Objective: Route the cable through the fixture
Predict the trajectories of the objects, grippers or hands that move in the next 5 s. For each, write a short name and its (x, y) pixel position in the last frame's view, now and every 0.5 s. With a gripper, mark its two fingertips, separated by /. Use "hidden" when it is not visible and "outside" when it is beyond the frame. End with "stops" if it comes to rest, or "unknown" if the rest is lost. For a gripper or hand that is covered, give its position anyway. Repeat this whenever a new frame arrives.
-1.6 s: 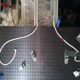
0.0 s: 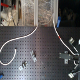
white cable with red mark: (35, 41) (35, 41) (34, 41) (34, 41) (34, 40) (33, 40) (33, 40) (33, 40) (33, 40) stops
robot's right gripper: (75, 33)/(75, 32) (73, 33)/(73, 32) (69, 35)/(69, 34) (67, 36)/(67, 35) (65, 36)/(65, 35) (65, 37)/(65, 36) (63, 37)/(63, 36) (63, 37)/(63, 36) (63, 36)/(63, 35) (61, 36)/(62, 36) (61, 36)/(61, 35)

